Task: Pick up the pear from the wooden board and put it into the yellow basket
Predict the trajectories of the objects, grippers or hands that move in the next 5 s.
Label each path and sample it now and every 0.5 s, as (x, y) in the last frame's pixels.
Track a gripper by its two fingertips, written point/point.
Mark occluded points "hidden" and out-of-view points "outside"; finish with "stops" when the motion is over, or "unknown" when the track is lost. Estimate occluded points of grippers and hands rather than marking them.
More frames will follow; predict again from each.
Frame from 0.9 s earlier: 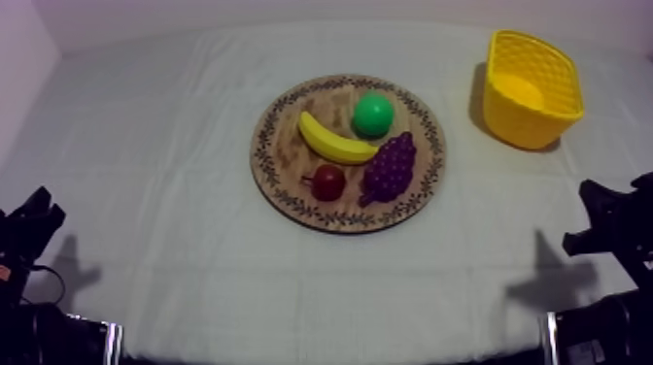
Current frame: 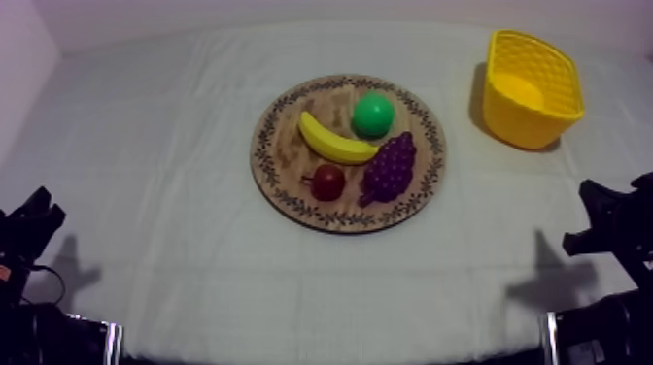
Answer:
green round toy fruit: (373, 115) (373, 115) (373, 115) (373, 115) (373, 117) (372, 118) (371, 119) (371, 120) (382, 106) (474, 40) (521, 25)
robot's right gripper: (586, 187)/(586, 187) (593, 183)/(594, 183) (638, 58)/(638, 58) outside (417, 35)/(418, 35) (378, 100)/(426, 84) (361, 112)/(417, 93) (343, 117)/(390, 99) (356, 117)/(393, 102) (438, 25)/(481, 19) (523, 39)/(562, 41)

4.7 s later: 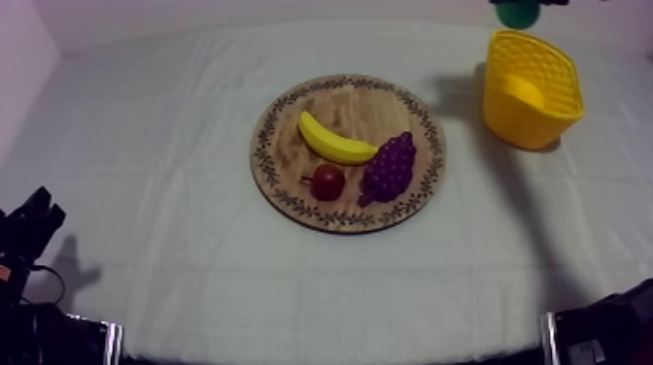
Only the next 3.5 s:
green round toy fruit: (518, 8) (522, 37) (526, 66) (530, 95) stops
robot's right gripper: (490, 4)/(532, 3) (530, 57)/(567, 60) (511, 85)/(549, 87) (532, 78)/(545, 79) (576, 65)/(577, 65) (592, 116)/(593, 116) (588, 190)/(588, 190) (591, 186)/(591, 186)

